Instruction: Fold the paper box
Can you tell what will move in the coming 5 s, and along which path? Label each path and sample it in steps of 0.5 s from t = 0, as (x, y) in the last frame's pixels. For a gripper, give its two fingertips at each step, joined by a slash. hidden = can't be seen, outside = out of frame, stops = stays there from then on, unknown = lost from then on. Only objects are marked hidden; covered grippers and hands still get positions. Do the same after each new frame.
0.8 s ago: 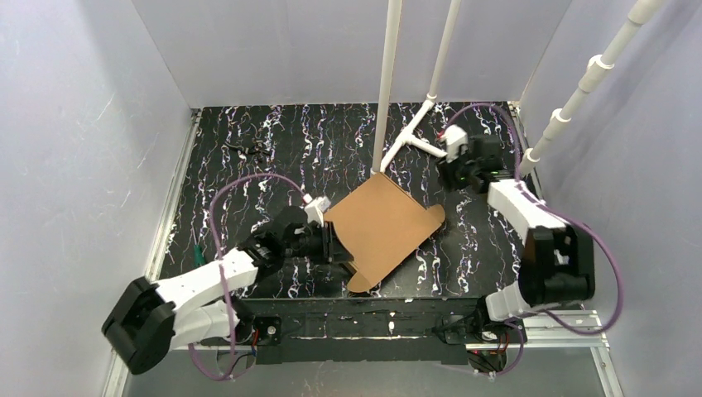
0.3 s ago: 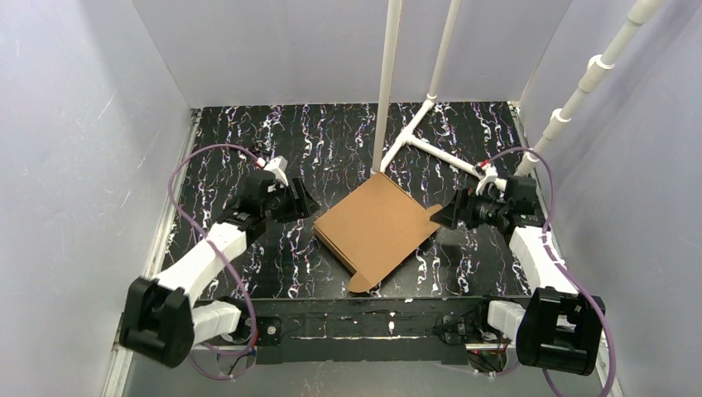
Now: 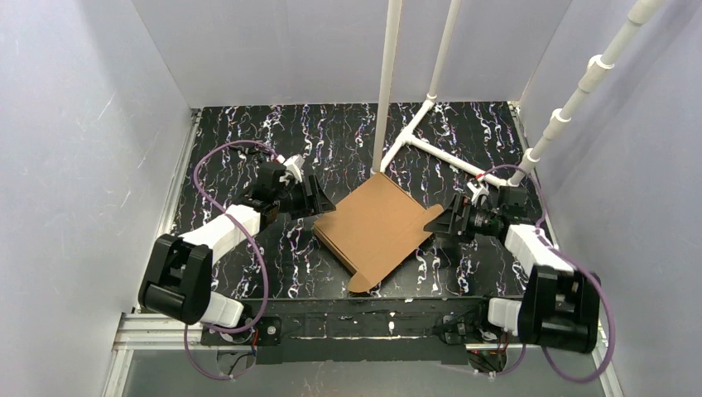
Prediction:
brown cardboard box: (380, 229) (385, 235) (400, 236) (406, 235) (409, 235) (413, 235) (416, 233) (417, 232) (416, 229) (395, 224) (327, 206)
robot's left gripper: (318, 211)/(334, 207) (335, 233)/(347, 229) (355, 254)/(368, 250) (347, 247)/(365, 241) (345, 247)/(365, 239) (351, 242)/(371, 235) (357, 243)/(377, 236) (372, 244)/(388, 234) (385, 240)/(393, 232) (378, 241)/(385, 235) (338, 222)/(350, 224)
robot's right gripper: (425, 226)/(438, 233) (415, 238)/(428, 247) (423, 222)/(431, 226) (435, 222)/(436, 223) (439, 223)/(447, 229) (450, 220)/(450, 220) (454, 220)/(454, 220) (455, 221)/(455, 221) (455, 220)/(455, 220) (450, 212)/(462, 217) (461, 197)/(472, 195)

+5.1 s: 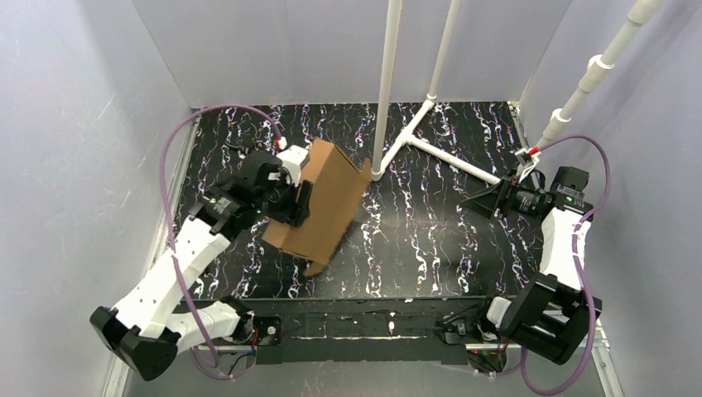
brown cardboard box: (319, 204) (277, 188) (311, 178) (326, 203) (330, 215) (330, 218) (351, 224) (388, 227) (402, 225) stops
robot's left gripper: (289, 203)/(307, 212) (254, 181)/(273, 192) (292, 183)/(306, 196) (314, 203)/(338, 224) (297, 215)/(321, 222) (273, 213)/(274, 212) (303, 238)/(303, 238) (379, 255)/(380, 255) (352, 240)/(367, 241) (317, 215)/(339, 211) (336, 203)/(350, 202)
robot's right gripper: (461, 201)/(471, 195) (459, 204)/(470, 198) (459, 202)/(471, 197) (459, 202)/(470, 197) (449, 209)/(461, 202) (415, 229)/(416, 227) (411, 227)/(411, 226) (438, 207)/(443, 203) (420, 228)/(430, 208) (404, 217)/(416, 196) (406, 215)/(418, 195)

